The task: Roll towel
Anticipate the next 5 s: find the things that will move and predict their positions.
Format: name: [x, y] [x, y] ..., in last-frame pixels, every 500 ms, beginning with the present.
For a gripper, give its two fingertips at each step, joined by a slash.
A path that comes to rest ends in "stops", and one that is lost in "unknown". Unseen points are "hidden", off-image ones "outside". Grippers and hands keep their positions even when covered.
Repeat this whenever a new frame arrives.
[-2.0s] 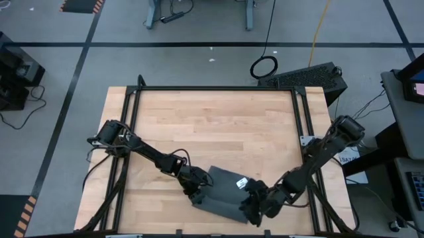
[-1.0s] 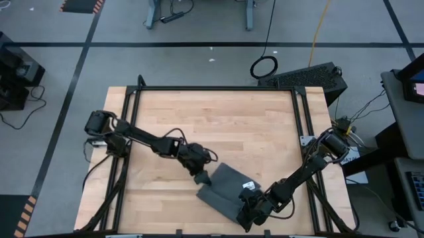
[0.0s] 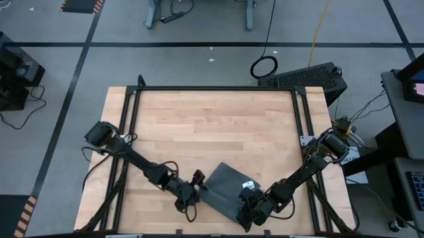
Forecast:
grey towel: [229, 193] [230, 192] [230, 192] [230, 192] [232, 191] [229, 187] [227, 184] [222, 190] [220, 197] stops
robot's left gripper: [207, 191]/[199, 202] [209, 180]/[203, 191] [208, 192]/[200, 201] [211, 190]/[205, 197] [208, 192]/[206, 196] [201, 189]/[201, 189] [201, 187]/[201, 187] [197, 192]/[197, 193] [199, 197]/[199, 197] [202, 189]/[204, 192] [195, 182]/[195, 189]
robot's right gripper: [240, 213]/[240, 213] [240, 213]/[240, 213] [239, 213]/[239, 213] [239, 213]/[239, 213] [240, 215]/[240, 214] [243, 211]/[246, 202] [230, 211]/[235, 196] [235, 214]/[236, 209] [235, 223]/[235, 222] [239, 219]/[239, 219] [238, 215]/[238, 215]

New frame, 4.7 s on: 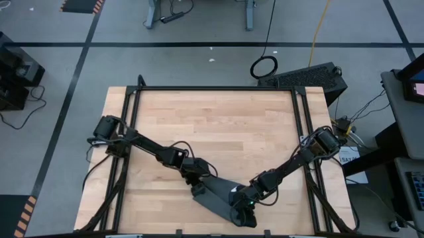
grey towel: [220, 200] [219, 197] [218, 195] [217, 194] [218, 193] [221, 193] [221, 192] [220, 191] [220, 191] [218, 189] [214, 194]
robot's left gripper: [202, 188]/[204, 193] [198, 189]/[194, 196] [203, 195]/[197, 207] [202, 194]/[196, 206] [201, 193]/[197, 204] [199, 195]/[199, 197] [199, 194]/[199, 197] [198, 195]/[197, 198] [199, 193]/[198, 196] [198, 193]/[198, 196] [195, 199]/[194, 201]
robot's right gripper: [239, 217]/[239, 217] [237, 213]/[237, 213] [235, 210]/[235, 210] [235, 210]/[235, 210] [235, 210]/[235, 209] [239, 208]/[239, 196] [236, 215]/[235, 199] [237, 211]/[237, 196] [235, 212]/[235, 197] [232, 207]/[232, 196] [232, 206]/[232, 204]

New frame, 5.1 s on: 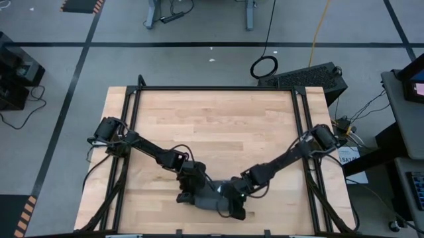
robot's left gripper: [192, 201]/[192, 204] [191, 202]/[191, 205] [178, 192]/[177, 201] [193, 191]/[190, 204] [193, 200]/[191, 213] [194, 201]/[192, 215] [194, 197]/[192, 214] [196, 202]/[195, 209] [195, 207]/[195, 210] [196, 207]/[196, 209] [199, 202]/[200, 203]
robot's right gripper: [232, 209]/[232, 207] [229, 211]/[229, 210] [229, 210]/[229, 209] [228, 211]/[228, 210] [227, 205]/[227, 204] [226, 204]/[226, 204] [226, 204]/[226, 203] [226, 204]/[226, 203] [234, 193]/[233, 186] [235, 210]/[232, 195] [232, 210]/[231, 195]

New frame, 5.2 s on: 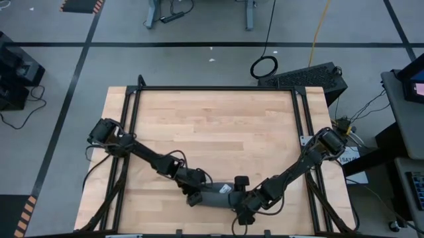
grey towel: [215, 195] [215, 193] [214, 192] [212, 194] [213, 194] [214, 190] [215, 188] stops
robot's left gripper: [200, 200]/[201, 201] [199, 199]/[199, 200] [199, 197]/[201, 200] [191, 188]/[191, 198] [197, 192]/[197, 205] [202, 187]/[201, 200] [201, 188]/[201, 196] [203, 188]/[203, 191] [203, 184]/[203, 187] [203, 184]/[202, 188] [202, 186]/[201, 190]
robot's right gripper: [232, 209]/[231, 194] [230, 205]/[230, 190] [232, 200]/[232, 190] [231, 197]/[231, 194] [229, 196]/[229, 194] [228, 191]/[228, 189] [228, 190]/[229, 187] [236, 186]/[235, 178] [226, 186]/[226, 186] [224, 196]/[224, 196] [217, 190]/[217, 190]

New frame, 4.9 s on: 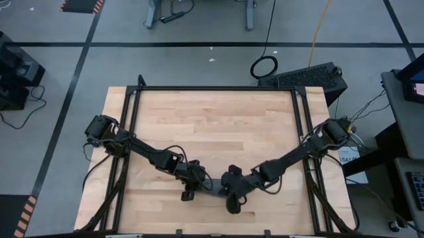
robot's left gripper: [202, 186]/[201, 190] [201, 183]/[201, 187] [206, 173]/[206, 177] [209, 187]/[209, 192] [210, 186]/[210, 190] [203, 186]/[202, 190] [195, 168]/[193, 173] [184, 156]/[184, 156] [181, 153]/[181, 153] [179, 153]/[179, 153] [175, 152]/[175, 152]
robot's right gripper: [220, 194]/[220, 194] [217, 183]/[217, 183] [216, 183]/[216, 183] [215, 187]/[215, 187] [223, 192]/[223, 192] [223, 193]/[223, 193] [222, 173]/[222, 173] [234, 163]/[234, 163] [245, 152]/[245, 152] [248, 151]/[248, 151] [251, 150]/[251, 150]

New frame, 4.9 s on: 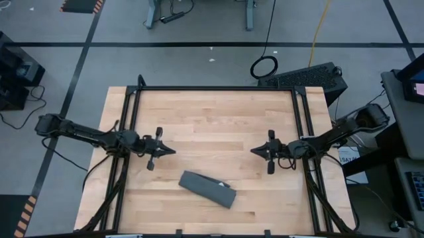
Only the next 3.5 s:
robot's left gripper: [176, 153]/[176, 153] [170, 149]/[170, 149] [168, 143]/[168, 143] [168, 139]/[168, 139] [168, 133]/[168, 133] [168, 139]/[168, 139] stops
robot's right gripper: [250, 150]/[250, 150] [255, 150]/[255, 150] [263, 142]/[263, 142] [268, 137]/[268, 137] [267, 139]/[267, 139] [267, 139]/[267, 139] [267, 142]/[267, 142] [266, 143]/[266, 143]

